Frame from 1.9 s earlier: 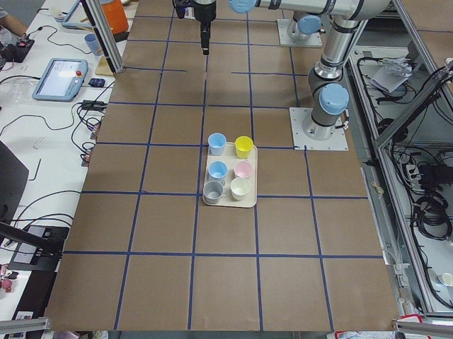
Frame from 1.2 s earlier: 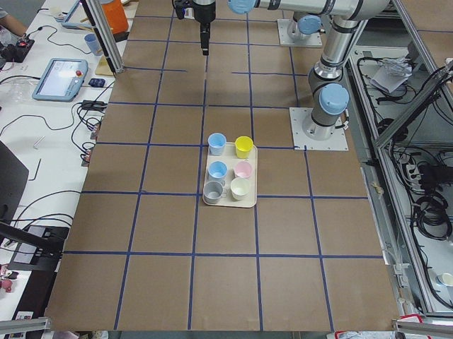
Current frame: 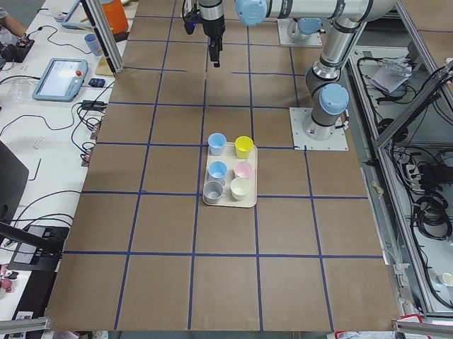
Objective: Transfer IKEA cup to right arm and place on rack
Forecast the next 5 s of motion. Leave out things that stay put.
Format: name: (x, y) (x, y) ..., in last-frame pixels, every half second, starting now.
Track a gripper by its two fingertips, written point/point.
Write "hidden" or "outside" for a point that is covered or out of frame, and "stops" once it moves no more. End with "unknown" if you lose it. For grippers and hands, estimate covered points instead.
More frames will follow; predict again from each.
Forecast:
robot's left gripper: (217, 67)/(220, 52) (221, 110)/(227, 92) (231, 147)/(237, 129) (234, 154)/(240, 137) (234, 157)/(241, 141) (235, 156)/(243, 141) (236, 156)/(242, 146) (238, 154)/(240, 151) (234, 147)/(235, 147) (221, 107)/(221, 106) (203, 55)/(203, 54)

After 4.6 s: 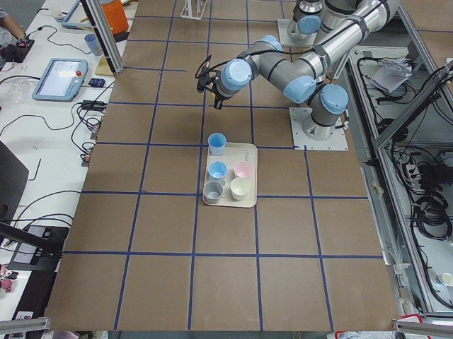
robot's left gripper: (218, 99)/(219, 98) (201, 47)/(201, 46) (199, 5)/(199, 5) outside outside outside outside outside outside outside outside

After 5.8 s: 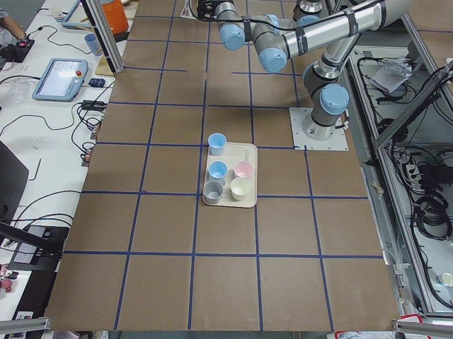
robot's left gripper: outside (214, 8)/outside (206, 35)/(205, 11) (202, 55)/(201, 36) (200, 52)/(202, 39) (206, 52)/(206, 37) (205, 54)/(205, 40) (204, 52)/(205, 39) stops

